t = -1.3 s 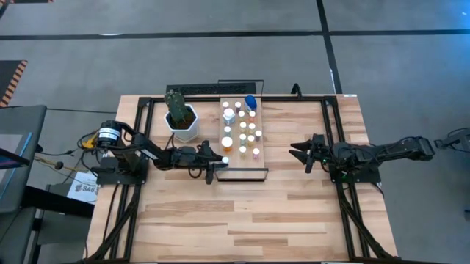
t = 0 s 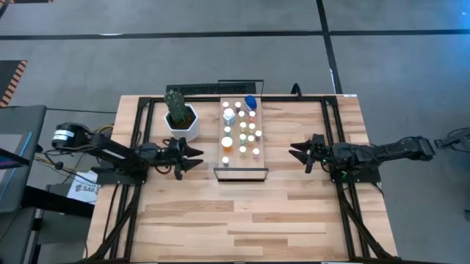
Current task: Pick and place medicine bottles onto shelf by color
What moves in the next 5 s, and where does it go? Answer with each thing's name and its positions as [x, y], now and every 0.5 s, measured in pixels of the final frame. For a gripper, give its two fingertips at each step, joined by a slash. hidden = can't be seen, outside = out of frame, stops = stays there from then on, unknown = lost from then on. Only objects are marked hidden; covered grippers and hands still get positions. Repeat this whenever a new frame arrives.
robot's left gripper: [204, 154]/[203, 161] [194, 144]/[194, 152] [187, 142]/[187, 151] [183, 156]/[180, 164] [185, 154]/[183, 160] stops

